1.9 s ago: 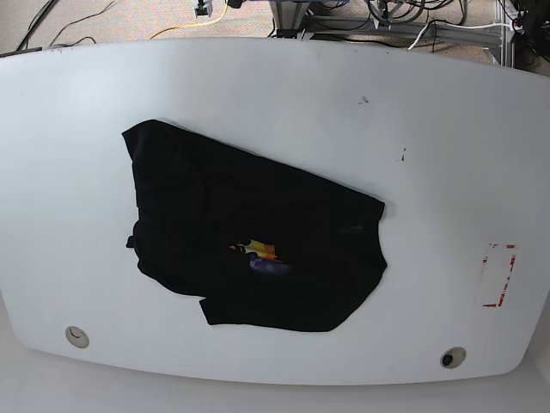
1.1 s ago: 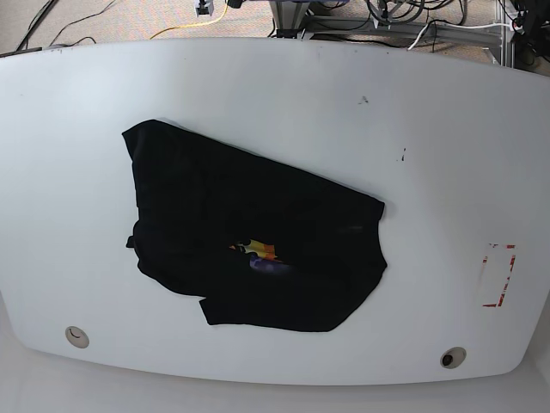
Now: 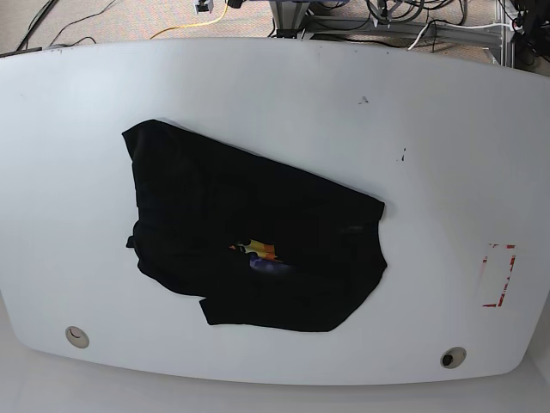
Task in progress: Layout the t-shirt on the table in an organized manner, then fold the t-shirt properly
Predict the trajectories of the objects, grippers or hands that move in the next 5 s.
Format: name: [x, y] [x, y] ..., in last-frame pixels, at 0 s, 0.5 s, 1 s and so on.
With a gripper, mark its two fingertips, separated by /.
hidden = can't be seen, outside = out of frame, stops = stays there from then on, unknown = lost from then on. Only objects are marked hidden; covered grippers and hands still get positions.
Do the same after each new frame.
robot's left gripper: outside outside outside outside outside outside outside outside [455, 6]/[447, 4] [481, 46]/[472, 45] [476, 97]/[467, 96]
robot's right gripper: outside outside outside outside outside outside outside outside outside [203, 17]/[195, 18] [197, 73]/[189, 74]

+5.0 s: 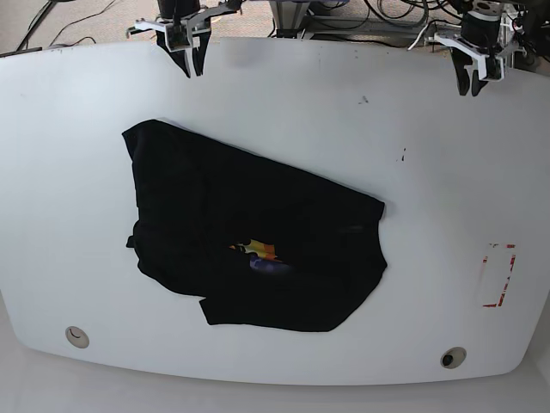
robot's left gripper: [476, 97]/[467, 96] [483, 126]/[454, 125] [460, 157]/[429, 154] [458, 171]/[427, 168] stops
robot's right gripper: [197, 73]/[189, 74] [202, 122]/[179, 125] [202, 157]/[173, 162] [192, 204]/[163, 209] [195, 235]/[167, 240] [201, 250]/[174, 254] [187, 246]/[186, 247] [181, 233]/[181, 233] [194, 222]/[177, 225] [205, 227]/[155, 233] [200, 231]/[177, 232]

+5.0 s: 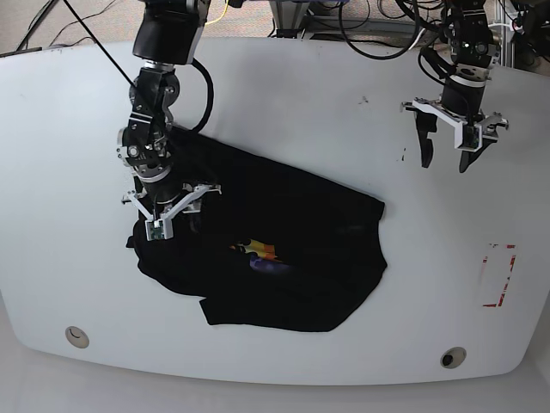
black printed t-shirt: [249, 233] [249, 233] [248, 232] [241, 230] [225, 215] [211, 205] stops
robot's left gripper: [461, 174]/[429, 170] [461, 174]/[429, 170] [460, 175]/[429, 171] [443, 178]/[411, 173] [430, 180]/[398, 173] [419, 186]/[387, 178] [405, 201]/[367, 195] [388, 212]/[348, 203] [431, 221]/[391, 215] [494, 229]/[454, 229] [507, 223]/[468, 225]
robot's right gripper: [200, 231]/[177, 232] [191, 229]/[190, 229] [176, 193]/[175, 193] [146, 139]/[145, 139] [99, 125]/[99, 125] [68, 135]/[68, 135] [80, 138]/[80, 138] [100, 153]/[63, 157] [185, 170]/[138, 188] [279, 151]/[239, 184] [288, 142]/[265, 164]

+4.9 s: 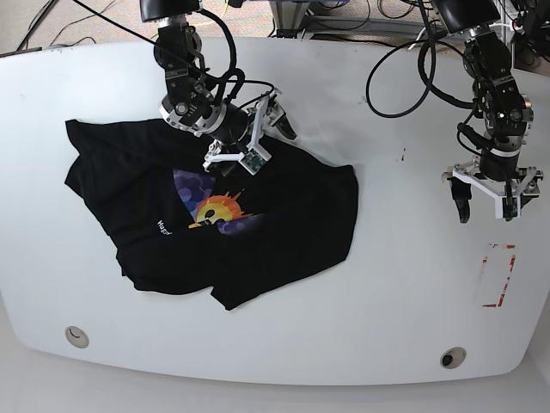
black printed t-shirt: [211, 205] [203, 195] [196, 185] [167, 171] [162, 169] [162, 171] [163, 172] [165, 173] [165, 173] [176, 181] [223, 187]
robot's left gripper: [507, 224]/[468, 226] [503, 217]/[465, 218] [480, 222]/[440, 220] [434, 221]/[394, 212] [345, 235]/[307, 221] [293, 246]/[258, 231] [275, 244]/[242, 232] [247, 234]/[216, 217] [231, 221]/[226, 219] [252, 230]/[251, 230] [337, 221]/[336, 220]
robot's right gripper: [292, 140]/[262, 168] [270, 145]/[269, 147] [217, 115]/[216, 116] [151, 108]/[149, 108] [144, 109]/[140, 111] [162, 110]/[142, 118] [166, 114]/[146, 122] [169, 115]/[149, 123] [169, 116]/[149, 125] [169, 121]/[148, 129] [173, 134]/[151, 140]

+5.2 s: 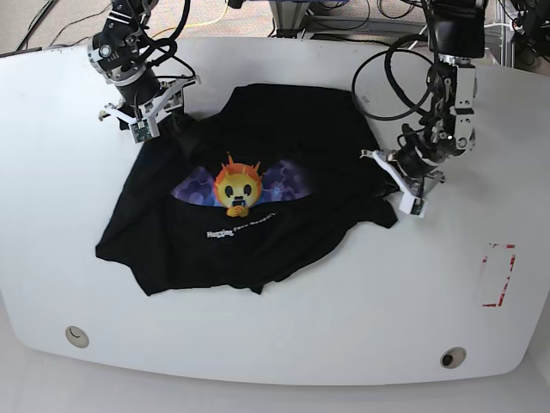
black printed t-shirt: [247, 188] [282, 184] [271, 168] [261, 163] stops
robot's left gripper: [371, 203]/[370, 203] [417, 155]/[416, 155] [367, 114]/[366, 114] [329, 99]/[328, 98] [334, 99]/[333, 98] [333, 99]/[332, 99] [325, 106]/[324, 105] [318, 104]/[317, 104] [319, 104]/[318, 104] [324, 105]/[323, 104] [363, 124]/[343, 112]
robot's right gripper: [178, 133]/[157, 139] [175, 138]/[153, 143] [207, 131]/[186, 137] [207, 140]/[186, 146] [204, 129]/[183, 135] [185, 126]/[164, 131] [187, 104]/[166, 108] [198, 91]/[179, 94] [211, 88]/[192, 91] [203, 88]/[201, 88] [198, 88]/[196, 88]

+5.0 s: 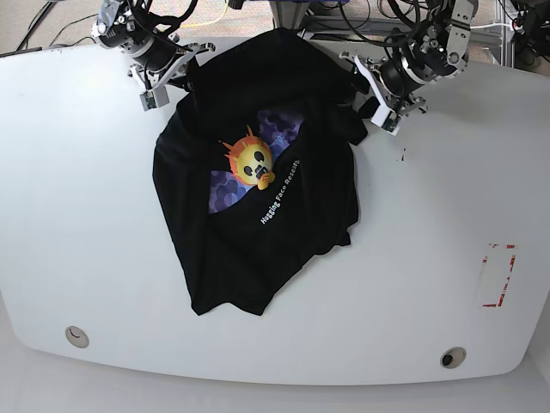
black printed t-shirt: [259, 166] [259, 166] [259, 165] [258, 165] [256, 165] [253, 165] [262, 180] [275, 198] [285, 232] [288, 293] [282, 357]
robot's left gripper: [359, 122]/[341, 112] [396, 181]/[365, 168] [392, 255]/[362, 248] [372, 260]/[346, 262] [340, 250]/[317, 250] [328, 245]/[320, 246] [336, 252]/[334, 251] [365, 276]/[362, 275] [402, 306]/[399, 305] [435, 395]/[432, 394] outside
robot's right gripper: [198, 88]/[196, 88] [198, 92]/[196, 92] [197, 95]/[195, 95] [197, 97]/[195, 97] [196, 101]/[194, 101] [196, 101]/[194, 102] [186, 107]/[184, 107] [154, 155]/[152, 156] [131, 223]/[128, 223] [91, 306]/[89, 307] [57, 384]/[54, 384]

